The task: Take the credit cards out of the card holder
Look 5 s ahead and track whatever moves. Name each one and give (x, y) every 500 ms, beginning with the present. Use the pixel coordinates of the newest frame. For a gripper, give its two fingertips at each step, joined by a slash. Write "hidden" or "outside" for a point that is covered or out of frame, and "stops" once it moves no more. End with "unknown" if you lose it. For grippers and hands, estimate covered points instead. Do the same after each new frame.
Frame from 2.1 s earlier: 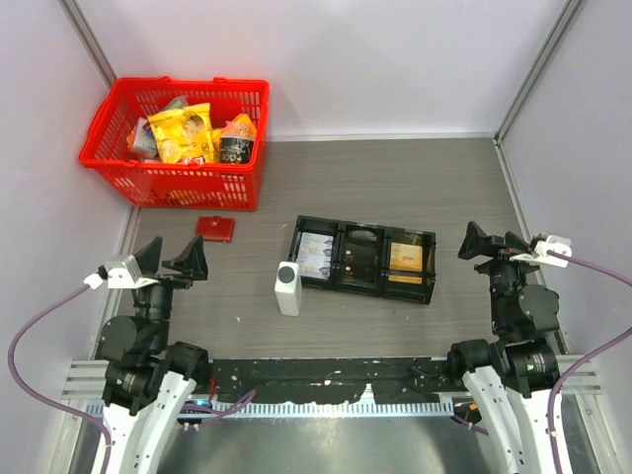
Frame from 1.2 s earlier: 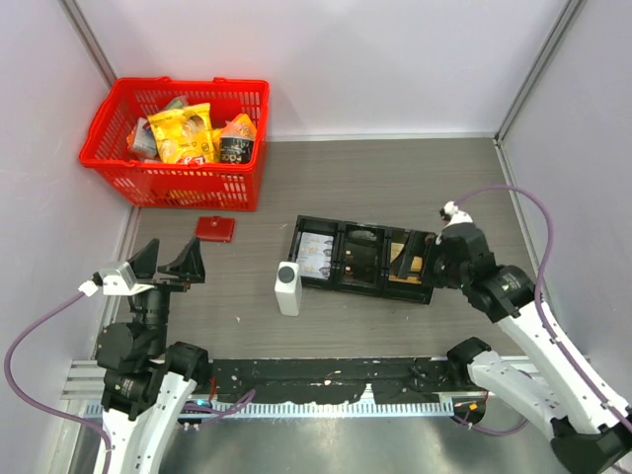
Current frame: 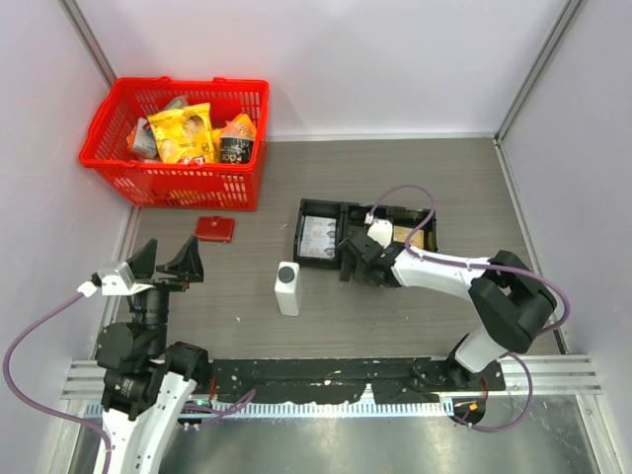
black three-compartment tray: (365, 238) (369, 217) (371, 202) stops
robot's left gripper: (156, 237)/(193, 234) (155, 238)/(192, 234) (161, 236)/(198, 232) (172, 233)/(209, 229) (232, 211)/(264, 209) (253, 235)/(290, 230) (180, 265)/(200, 237) (187, 241)/(192, 219) (192, 234)/(198, 219) (212, 243)/(218, 232) (210, 246)/(213, 235)
robot's right gripper: (350, 275)/(383, 279) (361, 250)/(393, 253) (379, 236)/(411, 241) (349, 262)/(379, 257) (381, 242)/(417, 241) (419, 236)/(459, 241) (434, 238)/(475, 245) stops

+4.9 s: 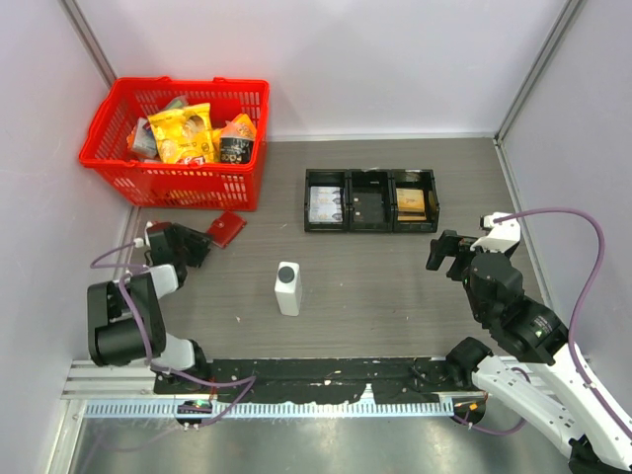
red card holder: (225, 229) (226, 229) (227, 228) (227, 230) (230, 228) (260, 211) (322, 212) (370, 273) (371, 308) (371, 315) (371, 315)
robot's left gripper: (207, 248)/(212, 236) (216, 244)/(218, 235) (219, 241)/(220, 240) (218, 238)/(218, 238) (220, 234)/(220, 234) (248, 215)/(248, 215) (305, 214)/(305, 214) (362, 275)/(362, 275) (361, 296)/(364, 298) (331, 265)/(360, 280) (320, 289)/(352, 305)
robot's right gripper: (433, 241)/(474, 246) (432, 241)/(473, 246) (432, 241)/(473, 246) (427, 243)/(467, 246) (404, 250)/(442, 247) (381, 259)/(415, 251) (370, 265)/(400, 253) (379, 270)/(409, 257) (385, 274)/(417, 264) (384, 279)/(416, 274) (390, 275)/(424, 274)

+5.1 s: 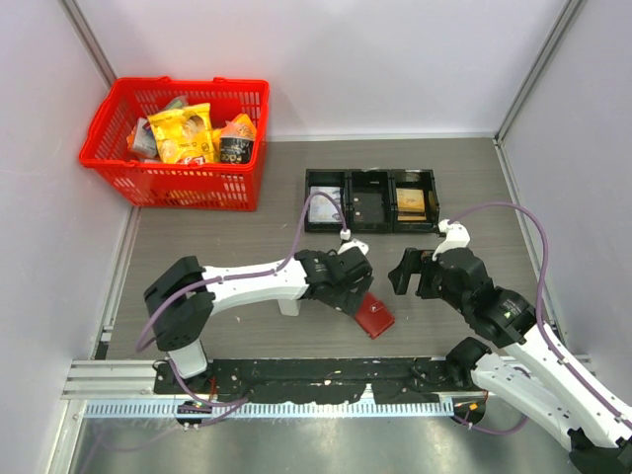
white bottle with black cap: (288, 289) (284, 287) (280, 285) (276, 283) (271, 281) (267, 278) (263, 276) (258, 274) (254, 272) stops
robot's left gripper: (319, 290)/(350, 306) (313, 299)/(343, 318) (307, 300)/(334, 321) (306, 299)/(334, 320) (305, 299)/(333, 320) (299, 296)/(327, 316) (288, 290)/(317, 307) (275, 277)/(304, 292) (285, 279)/(317, 293) (298, 280)/(332, 284) (315, 288)/(347, 288)
robot's right gripper: (390, 274)/(424, 274) (392, 274)/(426, 274) (392, 273)/(426, 274) (393, 272)/(428, 273) (389, 277)/(423, 277) (384, 285)/(417, 285) (376, 291)/(408, 291) (372, 306)/(402, 308) (366, 317)/(392, 319) (359, 318)/(380, 318) (363, 307)/(372, 306)

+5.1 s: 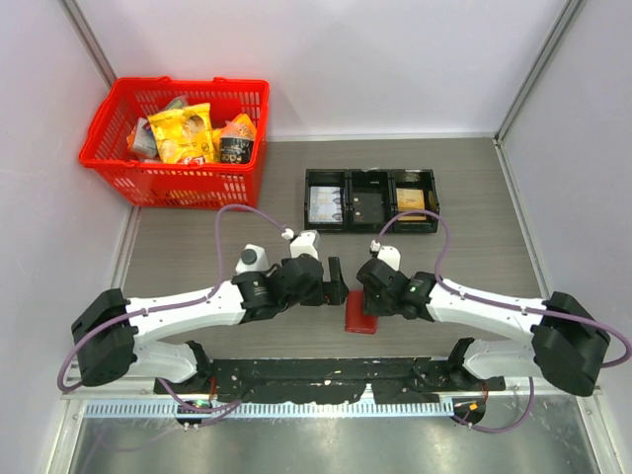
red card holder: (361, 311) (361, 311) (361, 311) (356, 304) (349, 295) (341, 286) stops
robot's left gripper: (315, 288)/(346, 289) (317, 298)/(345, 296) (321, 305)/(346, 301) (330, 311)/(349, 307) (337, 298)/(343, 296) (324, 281)/(331, 281) (323, 281)/(330, 280) (323, 281)/(330, 281) (318, 282)/(340, 283) (326, 278)/(359, 285) (319, 280)/(350, 289)
robot's right gripper: (364, 307)/(372, 307) (361, 307)/(371, 306) (367, 307)/(368, 306) (361, 302)/(362, 302) (375, 296)/(378, 296) (367, 282)/(398, 288) (349, 269)/(381, 273) (369, 290)/(384, 292) (369, 292)/(376, 293) (369, 289)/(370, 290) (370, 292)/(370, 292)

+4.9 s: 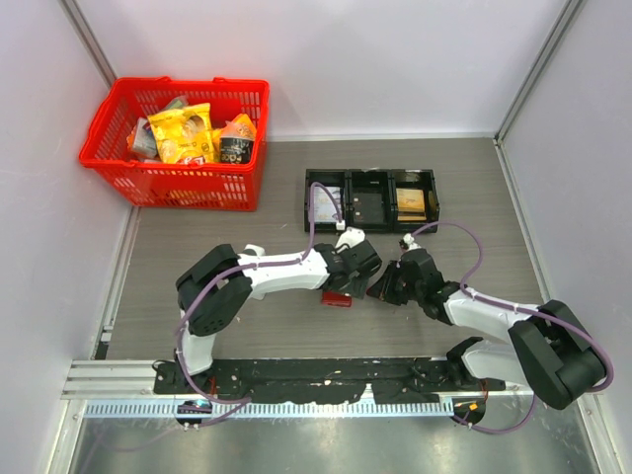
robot's left gripper: (321, 281)/(353, 289) (316, 273)/(345, 280) (307, 271)/(324, 274) (309, 274)/(335, 277) (332, 271)/(365, 277) (329, 273)/(358, 281) (327, 266)/(349, 271) (315, 268)/(334, 272) (318, 266)/(339, 269) (342, 284)/(360, 287) (329, 280)/(350, 281)
robot's right gripper: (370, 292)/(370, 292) (371, 291)/(371, 291) (380, 293)/(381, 293) (381, 287)/(382, 287) (381, 284)/(381, 285) (381, 285)/(382, 285) (381, 285)/(382, 285) (382, 286)/(385, 286) (380, 258)/(389, 260) (364, 245)/(371, 247) (353, 246)/(369, 249)

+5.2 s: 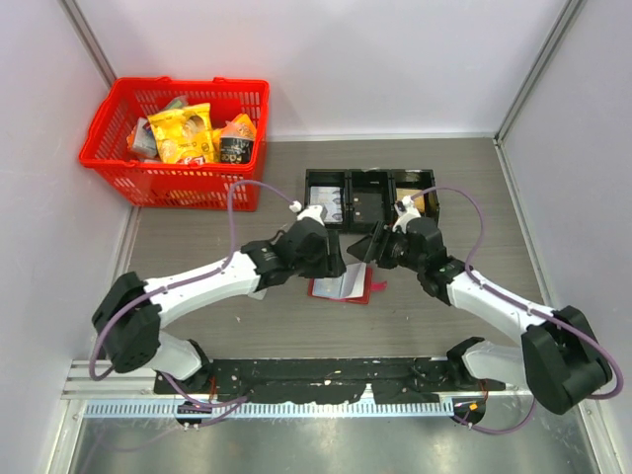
red card holder: (340, 281) (340, 282) (338, 283) (339, 284) (342, 284) (347, 282) (350, 283) (354, 285) stops
robot's left gripper: (324, 268)/(344, 268) (309, 269)/(328, 268) (308, 277)/(326, 276) (314, 281)/(322, 280) (318, 282)/(324, 282) (324, 286)/(328, 285) (325, 286)/(328, 286) (331, 288)/(333, 288) stops
robot's right gripper: (349, 250)/(363, 253) (337, 264)/(345, 269) (338, 276)/(342, 280) (338, 279)/(340, 281) (340, 280)/(340, 281) (344, 279)/(346, 280) (345, 280)/(346, 280) (354, 282)/(354, 282) stops

